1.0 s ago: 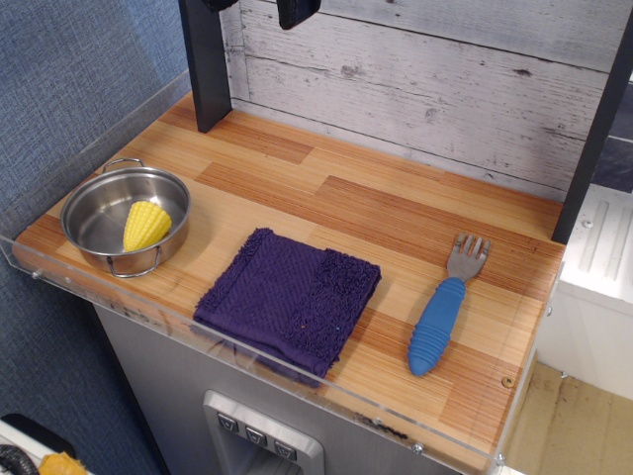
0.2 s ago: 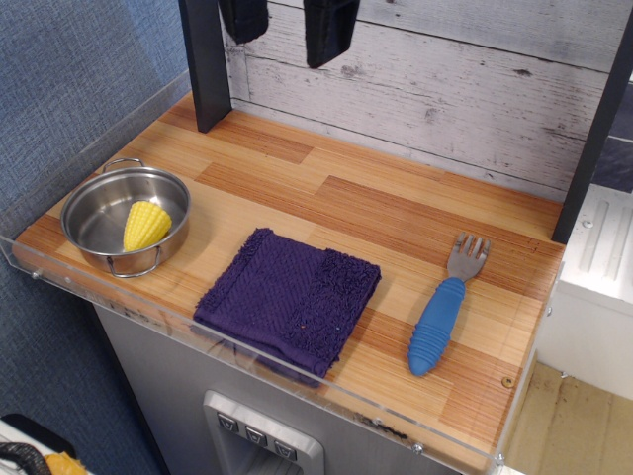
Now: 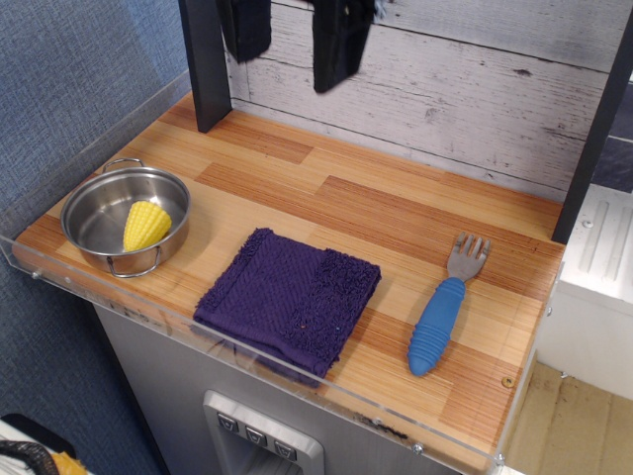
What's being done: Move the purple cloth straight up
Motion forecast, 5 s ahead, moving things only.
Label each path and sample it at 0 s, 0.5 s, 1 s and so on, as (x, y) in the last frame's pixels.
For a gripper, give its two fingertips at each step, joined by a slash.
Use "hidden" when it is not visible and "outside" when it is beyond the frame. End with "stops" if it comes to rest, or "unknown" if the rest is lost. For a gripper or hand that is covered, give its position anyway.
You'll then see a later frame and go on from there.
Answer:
purple cloth: (289, 300) (289, 300) (289, 300) (289, 300) (289, 300) (298, 288) (313, 267) (331, 243) (347, 218) (351, 209) (351, 210)
black robot gripper: (245, 60)/(323, 91) (230, 187)/(310, 226) (276, 244)/(345, 287) (271, 268)/(337, 311) (267, 292)/(329, 334) (279, 299)/(334, 340) (297, 277)/(349, 314) (315, 253)/(366, 288) (333, 225)/(385, 255) (335, 186)/(391, 213) (332, 138)/(392, 159)

